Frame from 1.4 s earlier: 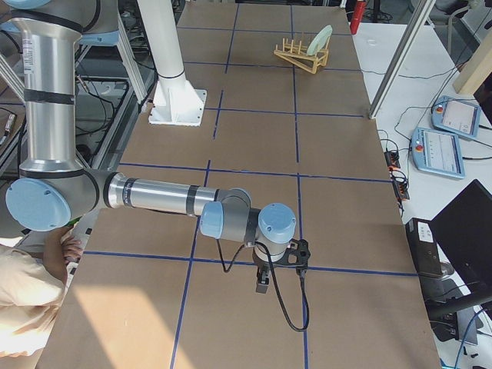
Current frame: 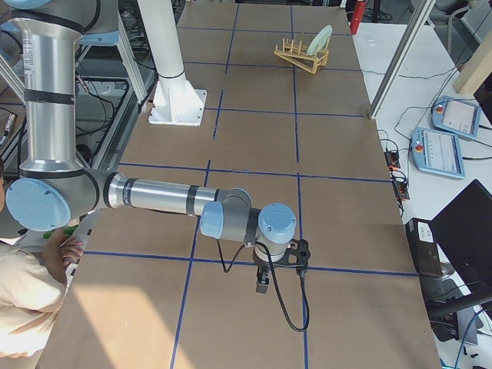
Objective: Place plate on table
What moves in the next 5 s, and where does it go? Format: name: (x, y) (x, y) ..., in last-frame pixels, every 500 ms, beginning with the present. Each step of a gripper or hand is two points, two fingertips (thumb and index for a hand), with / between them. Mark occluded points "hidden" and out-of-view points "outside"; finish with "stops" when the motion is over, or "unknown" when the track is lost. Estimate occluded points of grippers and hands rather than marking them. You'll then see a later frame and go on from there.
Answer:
pale green plate: (319, 40) (319, 40) (319, 40) (319, 40) (319, 40) (319, 40) (320, 39) (316, 41) (312, 44) (303, 50) (282, 67)
right gripper: outside outside outside (321, 19)/(334, 11) (322, 27)/(334, 20) (325, 27)/(332, 22) (327, 25)/(330, 24) (325, 27)/(327, 26) (322, 29)/(325, 28) (314, 38)/(317, 37) (291, 65)/(294, 64)
hand on the left: (75, 239)/(82, 243) (74, 237)/(82, 241) (74, 235)/(81, 238) (74, 233)/(81, 236) (16, 208)/(24, 216) (8, 202)/(15, 208) (5, 198)/(11, 201) (5, 198)/(11, 200) stops

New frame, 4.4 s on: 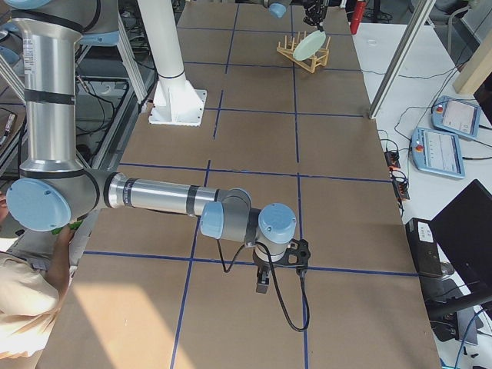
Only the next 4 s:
pale green plate: (309, 45) (288, 62) (272, 74) (264, 79) (260, 81) stops
right gripper: (320, 31)/(323, 30) (297, 58)/(300, 56) (279, 78)/(281, 76) (268, 86)/(268, 83) (268, 76)/(268, 72) (282, 43)/(283, 39) (297, 10)/(298, 5) outside outside

